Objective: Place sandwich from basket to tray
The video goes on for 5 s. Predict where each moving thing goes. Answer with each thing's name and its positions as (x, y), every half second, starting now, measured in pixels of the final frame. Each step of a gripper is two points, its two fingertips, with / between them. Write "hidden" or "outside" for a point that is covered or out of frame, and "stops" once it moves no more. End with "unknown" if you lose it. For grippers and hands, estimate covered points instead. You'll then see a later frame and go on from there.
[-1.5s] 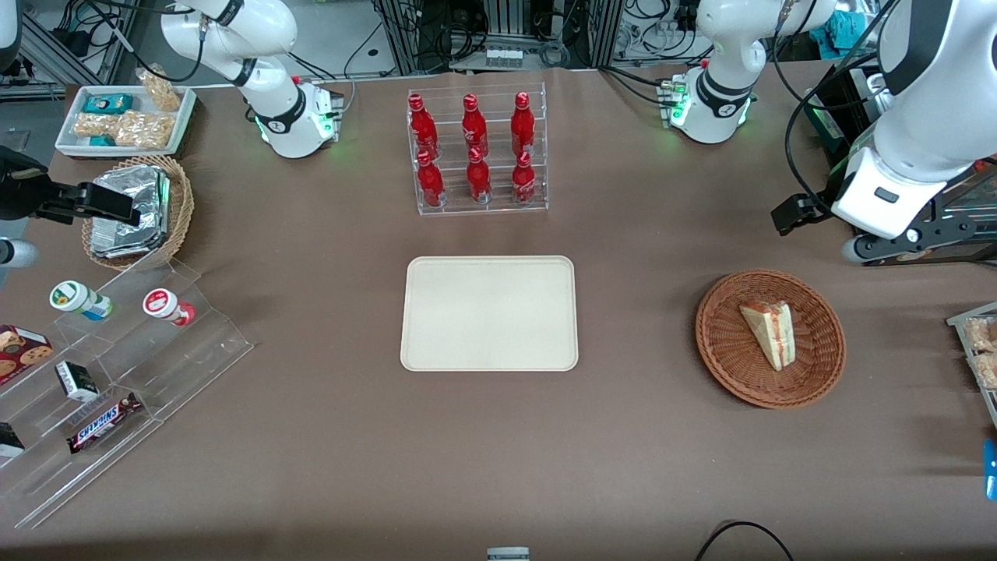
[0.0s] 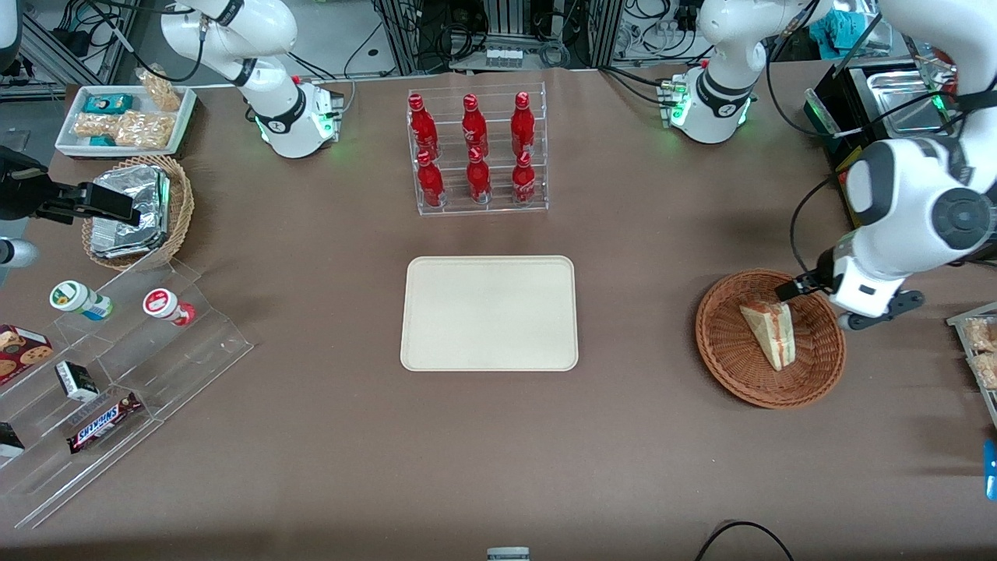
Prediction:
triangular sandwich: (771, 332) (771, 332) (771, 332) (771, 332) (771, 332) (720, 322) (630, 314) (538, 309) (507, 303) (489, 297) (486, 296)
gripper: (781, 295)/(822, 278) (768, 301)/(805, 281) (757, 321)/(790, 300) (753, 323)/(780, 306) (760, 320)/(770, 314) (724, 306)/(732, 303) (628, 284)/(636, 283) (524, 284)/(532, 284) (488, 276)/(500, 275) (473, 275)/(500, 274) (473, 289)/(514, 284)

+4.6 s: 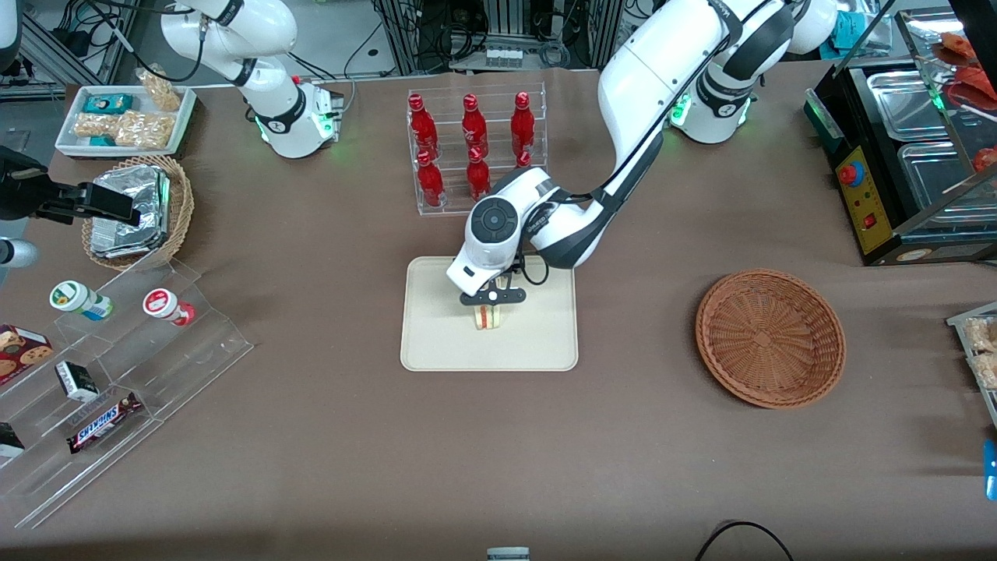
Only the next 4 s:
gripper: (471, 276)/(502, 274) (479, 292)/(521, 286) (578, 293)/(627, 279) (739, 236)/(798, 224) (785, 228)/(844, 217) (793, 222)/(854, 211) stops

